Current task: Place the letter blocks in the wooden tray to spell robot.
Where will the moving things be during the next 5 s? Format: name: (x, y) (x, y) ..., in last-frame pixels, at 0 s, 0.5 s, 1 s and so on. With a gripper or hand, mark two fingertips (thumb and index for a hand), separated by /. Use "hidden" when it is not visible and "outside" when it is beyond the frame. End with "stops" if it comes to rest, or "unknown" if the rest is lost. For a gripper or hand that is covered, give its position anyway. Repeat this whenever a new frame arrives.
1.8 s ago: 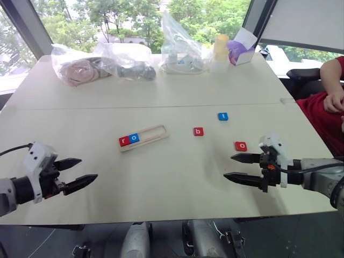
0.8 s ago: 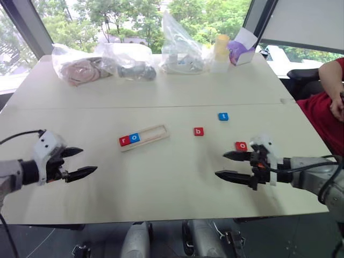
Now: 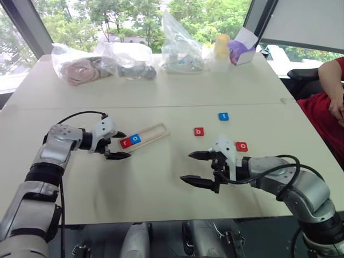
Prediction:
wooden tray: (145, 138) (148, 140) (154, 147) (159, 154) (160, 157) stops
red letter r block: (125, 143) (130, 144) (134, 148) (139, 153) stops
blue letter o block: (135, 139) (140, 140) (145, 146) (150, 152) (151, 155) stops
red letter b block: (198, 132) (198, 132) (197, 132) (197, 132) (196, 132) (195, 132) (207, 133) (213, 147) (209, 158) stops
left gripper: (127, 135)/(132, 155) (129, 138)/(133, 154) (133, 141)/(135, 160) (138, 143)/(136, 165) (124, 138)/(127, 159) (111, 123)/(123, 142) (119, 125)/(134, 144) (134, 135)/(145, 156) (136, 139)/(146, 160) (132, 150)/(136, 176) (113, 156)/(120, 178)
right gripper: (188, 155)/(180, 177) (195, 149)/(185, 170) (205, 147)/(193, 164) (216, 145)/(201, 159) (214, 133)/(198, 141) (202, 130)/(191, 137) (209, 130)/(200, 138) (215, 144)/(206, 150) (211, 149)/(193, 156) (224, 139)/(216, 160) (209, 147)/(207, 169)
human hand on the left: (343, 114)/(342, 124) (343, 116)/(342, 124) (342, 114)/(341, 123) (341, 113)/(340, 121) (338, 110)/(338, 120) (338, 111)/(338, 120) (339, 111)/(339, 121) (338, 110)/(338, 120) (339, 110)/(338, 120) (338, 110)/(338, 119) (341, 104)/(336, 109)

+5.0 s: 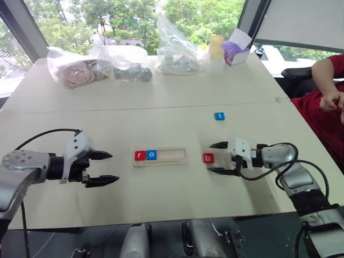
red letter b block: (209, 158) (195, 149) (177, 150) (162, 154) stops
red letter o block: hidden hidden hidden (237, 146) (239, 146) (240, 147) (241, 147) (237, 146) (233, 145) (217, 155) (211, 160)
left gripper: (113, 156)/(120, 178) (106, 148)/(114, 168) (108, 147)/(117, 167) (111, 147)/(121, 168) (116, 145)/(126, 166) (120, 142)/(131, 164) (130, 135)/(140, 158) (137, 135)/(147, 157) (144, 134)/(154, 156) (140, 137)/(150, 159) (137, 140)/(145, 162)
right gripper: (209, 147)/(207, 169) (196, 142)/(193, 155) (178, 144)/(175, 155) (162, 148)/(160, 160) (172, 135)/(167, 149) (183, 122)/(174, 138) (212, 110)/(195, 123) (224, 126)/(211, 135) (235, 141)/(227, 148) (219, 151)/(209, 156) (218, 153)/(207, 165)
human hand on the left: (341, 104)/(336, 109) (340, 105)/(335, 109) (341, 106)/(335, 110) (342, 108)/(336, 111) (342, 109)/(338, 112) (343, 110)/(339, 114) stops

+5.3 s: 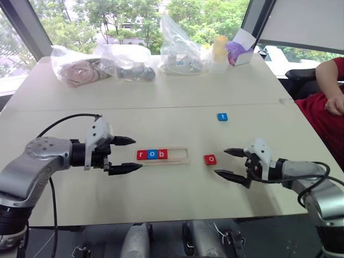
red letter o block: (211, 160) (211, 160) (197, 154) (175, 149) (172, 155) (173, 152) (173, 151) stops
blue letter t block: (223, 117) (223, 117) (223, 117) (223, 117) (223, 117) (223, 117) (223, 117) (222, 122) (221, 135) (219, 148) (217, 150)
left gripper: (136, 141)/(143, 165) (135, 149)/(141, 175) (130, 147)/(137, 171) (127, 147)/(134, 171) (128, 147)/(136, 171) (130, 143)/(139, 167) (140, 129)/(149, 152) (153, 117)/(164, 139) (156, 127)/(164, 151) (158, 138)/(164, 163) (151, 144)/(157, 169)
right gripper: (223, 151)/(214, 171) (211, 148)/(209, 170) (197, 149)/(195, 161) (175, 144)/(174, 156) (171, 149)/(171, 161) (175, 138)/(173, 153) (197, 119)/(189, 134) (220, 117)/(209, 126) (221, 131)/(211, 138) (221, 145)/(212, 151) (220, 143)/(210, 154)

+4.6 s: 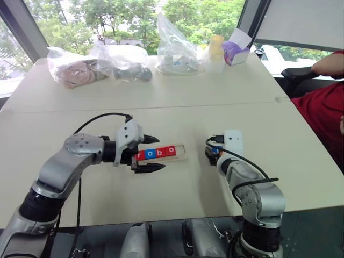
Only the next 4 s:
blue letter t block: (217, 150) (217, 150) (217, 151) (214, 149) (200, 149) (185, 148) (179, 149) stops
left gripper: (160, 141)/(166, 166) (149, 145)/(154, 170) (139, 148)/(144, 174) (135, 146)/(140, 171) (132, 144)/(139, 167) (130, 141)/(137, 163) (128, 138)/(136, 160) (127, 136)/(135, 158) (127, 135)/(135, 157)
right gripper: (220, 144)/(206, 148) (220, 143)/(211, 155) (219, 142)/(214, 160) (213, 145)/(210, 155) (198, 143)/(196, 155) (183, 142)/(181, 154) (176, 139)/(176, 157) (178, 138)/(178, 160) (176, 142)/(176, 164)

